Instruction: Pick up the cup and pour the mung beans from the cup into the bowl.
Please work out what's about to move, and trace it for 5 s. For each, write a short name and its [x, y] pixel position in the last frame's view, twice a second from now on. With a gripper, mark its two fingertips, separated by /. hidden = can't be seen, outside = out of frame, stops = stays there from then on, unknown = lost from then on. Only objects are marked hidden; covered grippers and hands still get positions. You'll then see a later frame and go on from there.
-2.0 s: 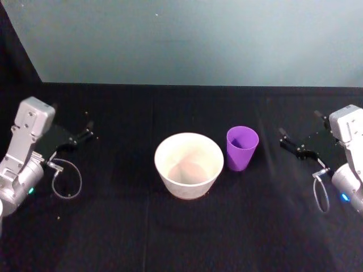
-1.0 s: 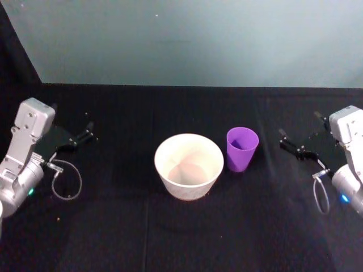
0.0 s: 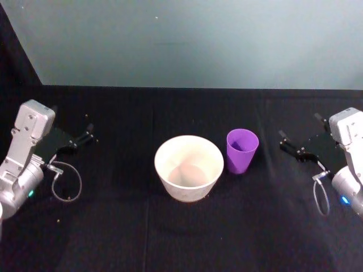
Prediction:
robot's right gripper: [281, 146]/[314, 129] [281, 146]/[314, 129] [282, 147]/[315, 130] [295, 163]/[328, 146] [281, 179]/[312, 160] [270, 190]/[298, 170] [248, 186]/[276, 166] [235, 177]/[262, 159] [228, 170]/[255, 153] [224, 163]/[251, 146] [222, 162]/[248, 146]

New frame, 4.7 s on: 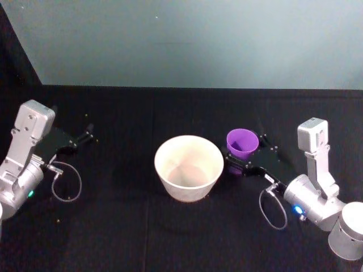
purple plastic cup: [242, 149] [241, 149] [240, 147] [240, 146] [244, 141] [262, 115] [276, 84] [288, 64] [289, 61] [290, 59] [288, 58]
robot's right gripper: [224, 162]/[250, 146] [222, 161]/[248, 145] [221, 160]/[248, 145] [224, 158]/[244, 146] [229, 151]/[249, 139] [242, 125]/[264, 113] [251, 92]/[276, 78] [262, 69]/[288, 54] stops

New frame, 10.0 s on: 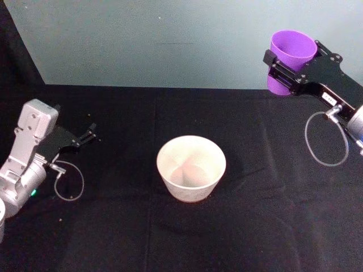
purple plastic cup: [290, 61] [290, 61] [290, 61] [288, 59] [287, 58] [287, 58] [283, 59] [264, 68] [244, 76] [240, 94] [235, 112]
robot's right gripper: [263, 68]/[290, 53] [263, 68]/[290, 53] [263, 68]/[289, 53] [263, 68]/[290, 53] [263, 68]/[290, 53] [263, 68]/[290, 53] [263, 68]/[290, 53] [261, 68]/[287, 53] [225, 88]/[248, 67] [216, 128]/[227, 99] [218, 147]/[221, 118]

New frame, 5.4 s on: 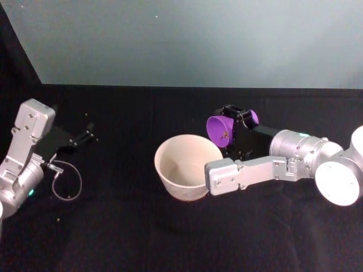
purple plastic cup: [231, 126] [230, 124] [229, 123] [227, 124] [226, 126] [244, 118] [253, 104] [255, 105] [254, 107] [253, 114] [253, 130]
green mung beans: [226, 134] [220, 136] [211, 144] [199, 159] [188, 174] stops
robot's right gripper: [218, 155]/[215, 128] [220, 153]/[213, 129] [215, 153]/[206, 130] [214, 155]/[201, 135] [216, 153]/[200, 136] [228, 144]/[223, 120] [229, 124]/[248, 100] [238, 111]/[261, 97] [236, 116]/[258, 103] [233, 121]/[255, 106] [239, 140]/[258, 126]

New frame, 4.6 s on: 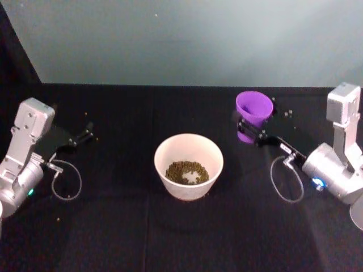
purple plastic cup: [253, 116] [253, 133] [244, 147] [248, 147] [249, 148] stops
robot's right gripper: [234, 126]/[255, 111] [237, 144]/[256, 130] [228, 157]/[246, 144] [231, 157]/[250, 144] [233, 157]/[251, 144] [231, 158]/[253, 143] [230, 157]/[255, 139] [244, 130]/[274, 112] [298, 103]/[337, 94] [317, 106]/[358, 101] [317, 105]/[358, 101]

